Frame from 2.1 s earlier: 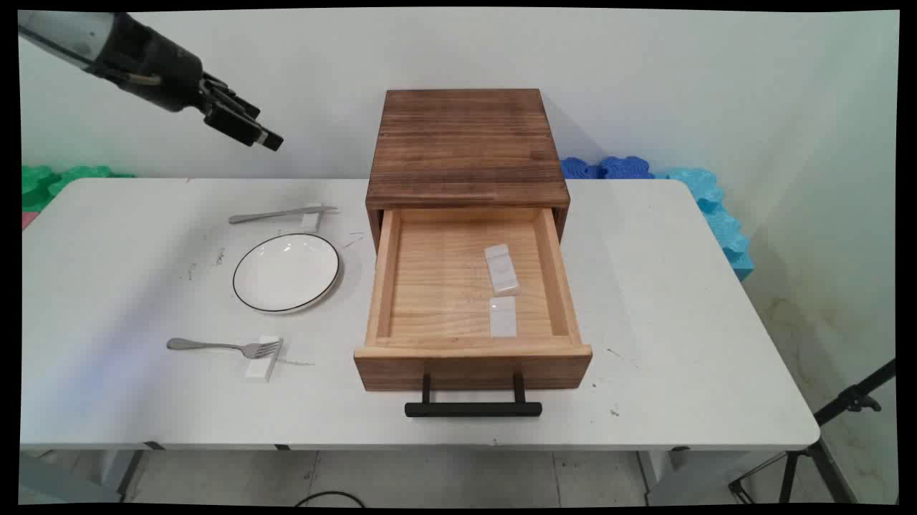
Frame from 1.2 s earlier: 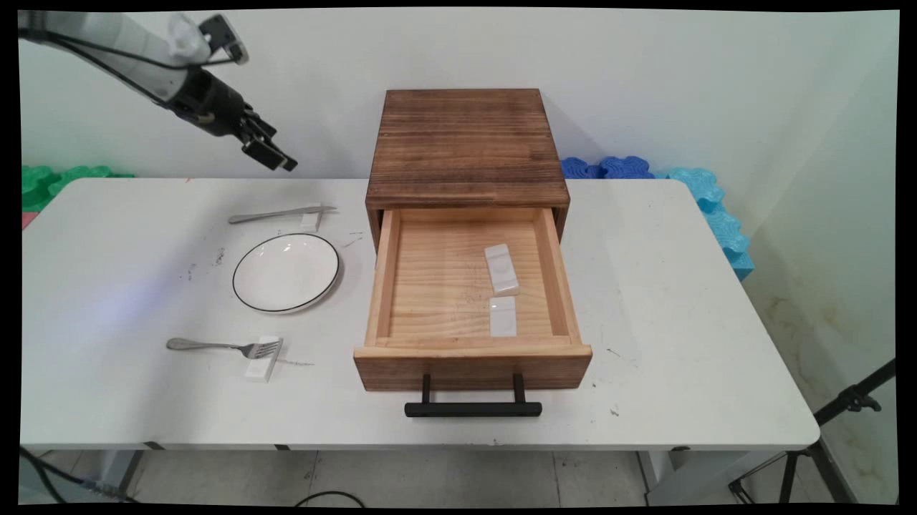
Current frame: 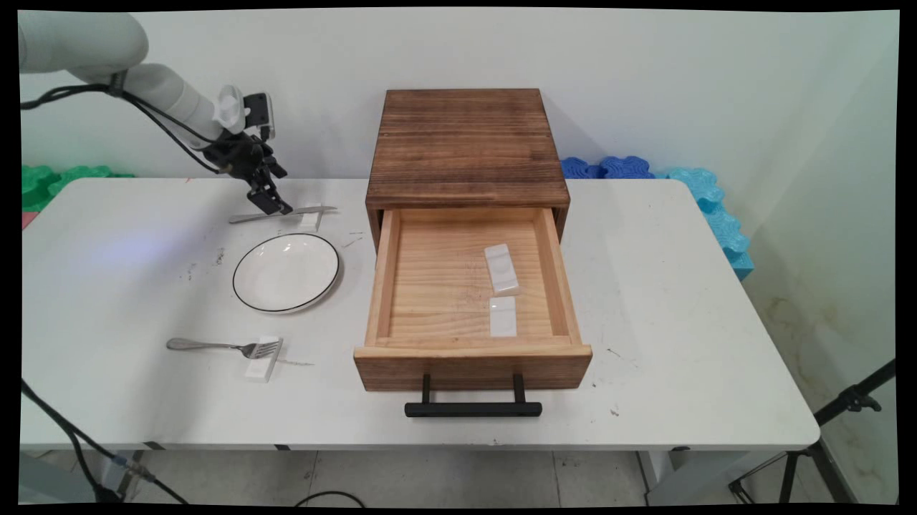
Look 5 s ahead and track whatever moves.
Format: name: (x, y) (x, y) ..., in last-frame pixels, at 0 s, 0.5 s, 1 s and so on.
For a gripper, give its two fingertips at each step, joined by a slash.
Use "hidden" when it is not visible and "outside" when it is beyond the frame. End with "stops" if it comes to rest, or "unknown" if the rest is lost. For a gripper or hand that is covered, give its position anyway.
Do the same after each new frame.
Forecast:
black robot gripper: (287, 212)/(284, 175) (285, 215)/(286, 178) (284, 218)/(287, 180) (282, 222)/(287, 184) (280, 224)/(286, 188) (281, 223)/(286, 192) (283, 220)/(288, 197) (285, 218)/(289, 201) (284, 216)/(288, 208) (283, 213)/(287, 205) (282, 202)/(287, 195)

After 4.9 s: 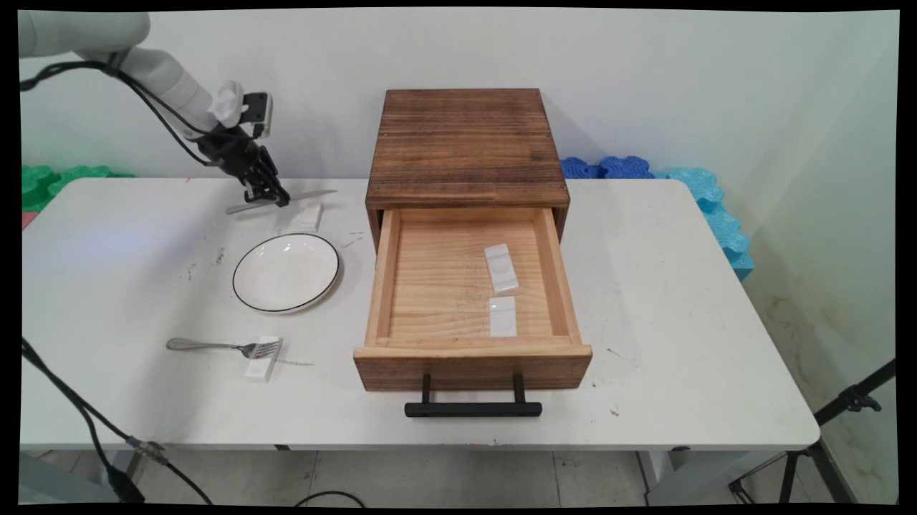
silver table knife: (279, 200) (282, 185) (294, 173) (321, 174) (358, 180) (397, 187) (434, 197) (461, 212) (475, 227) (481, 241) (485, 251)
black robot gripper: (282, 205)/(287, 197) (284, 188)/(290, 181) (295, 179)/(301, 172) (323, 180)/(330, 173) (358, 186)/(365, 179) (396, 194)/(403, 186) (433, 205)/(439, 197) (460, 220)/(465, 211) (474, 234)/(479, 226) (480, 248)/(485, 240) (482, 256)/(487, 248)

